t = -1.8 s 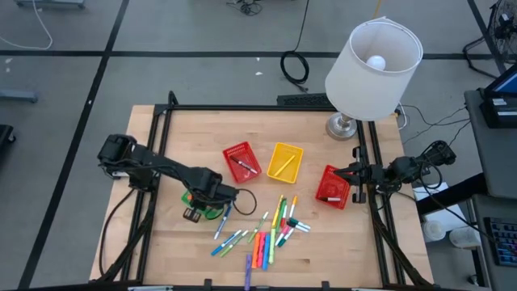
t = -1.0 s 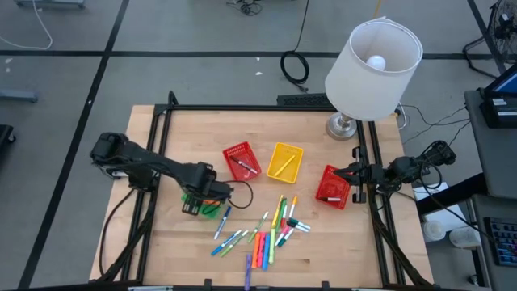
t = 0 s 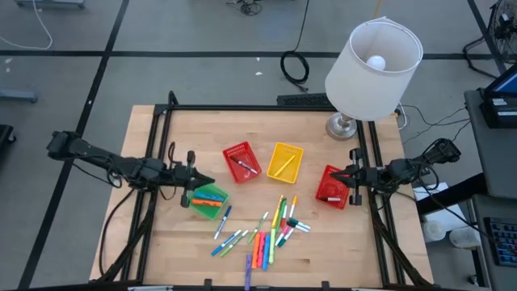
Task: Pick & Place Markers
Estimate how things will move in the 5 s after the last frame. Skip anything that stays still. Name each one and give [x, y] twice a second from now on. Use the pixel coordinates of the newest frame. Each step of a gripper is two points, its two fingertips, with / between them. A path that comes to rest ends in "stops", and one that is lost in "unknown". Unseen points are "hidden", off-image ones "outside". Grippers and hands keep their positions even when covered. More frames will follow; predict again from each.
robot's left gripper: [215, 181]/[215, 181] [204, 170]/[204, 170] [203, 172]/[203, 172] [203, 172]/[203, 173] [202, 170]/[202, 173] [200, 168]/[200, 170] [199, 166]/[199, 169] [202, 170]/[201, 172] stops
robot's right gripper: [332, 174]/[332, 174] [330, 175]/[330, 175] [330, 175]/[330, 175] [330, 175]/[330, 175] [328, 175]/[328, 175] [317, 172]/[317, 172] [273, 206]/[273, 206] [262, 222]/[259, 216] [263, 223]/[259, 217] [262, 223]/[259, 217] [260, 217]/[260, 216]

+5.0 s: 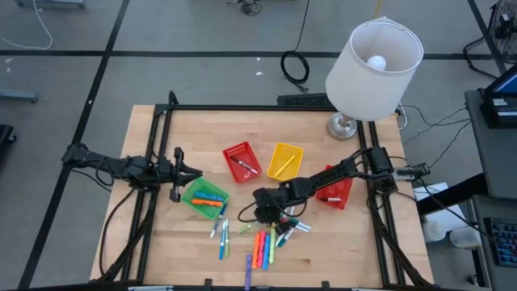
light green and white marker: [254, 223] [260, 210] [247, 182] [240, 164] [237, 157] [239, 159] [241, 163] stops
robot's right gripper: [260, 217]/[260, 216] [257, 208]/[256, 207] [241, 181]/[241, 181] [244, 156]/[245, 156] [241, 159]/[241, 158] [242, 160]/[242, 160] [242, 161]/[242, 161] [243, 161]/[243, 161] [254, 157]/[254, 157] [311, 169]/[311, 169] [326, 168]/[326, 168]

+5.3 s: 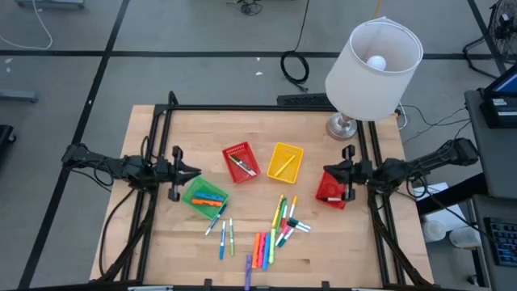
robot's left gripper: [201, 170]/[201, 173] [202, 169]/[202, 172] [200, 167]/[200, 169] [203, 170]/[202, 172] [199, 177]/[198, 178] [195, 173]/[195, 174] [197, 169]/[197, 169] [205, 164]/[205, 164] [228, 167]/[228, 168] [266, 190]/[266, 192] [290, 199]/[290, 202]

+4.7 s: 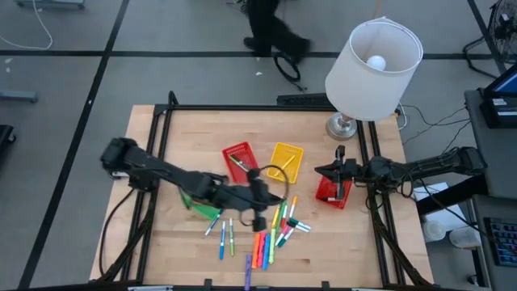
yellow marker: [278, 211] hidden hidden hidden hidden hidden [270, 207] [269, 205] [263, 202] [268, 200] [269, 198]
robot's left gripper: [281, 197]/[281, 197] [288, 203]/[289, 208] [280, 201]/[282, 209] [277, 202]/[279, 210] [279, 203]/[282, 211] [273, 202]/[275, 209] [271, 197]/[272, 205] [258, 200]/[258, 208] [257, 199]/[258, 207] [255, 196]/[254, 204] [255, 201]/[255, 203]

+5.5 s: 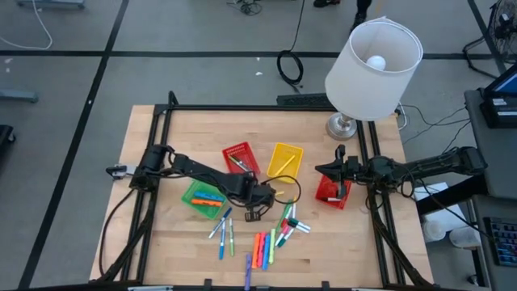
yellow marker: [269, 196] [276, 182] [267, 163] [272, 167] [281, 154] [275, 125] [286, 127] [295, 146] [290, 159] [284, 165] [284, 166]
robot's left gripper: [256, 195]/[256, 198] [260, 185]/[261, 187] [257, 167]/[258, 169] [271, 166]/[272, 168] [267, 158]/[268, 160] [260, 125]/[261, 128] [279, 133]/[280, 135] [287, 154]/[288, 156] [280, 164]/[281, 166] [276, 164]/[277, 166] [275, 161]/[279, 168]

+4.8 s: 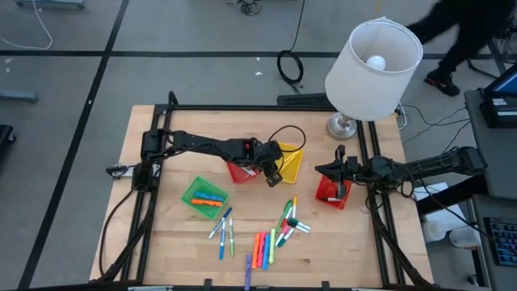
robot's left gripper: [275, 163]/[277, 167] [275, 154]/[278, 163] [213, 141]/[213, 142] [202, 145]/[202, 145] [197, 144]/[197, 144] [199, 150]/[199, 150] [202, 163]/[202, 163] [204, 166]/[204, 168] stops

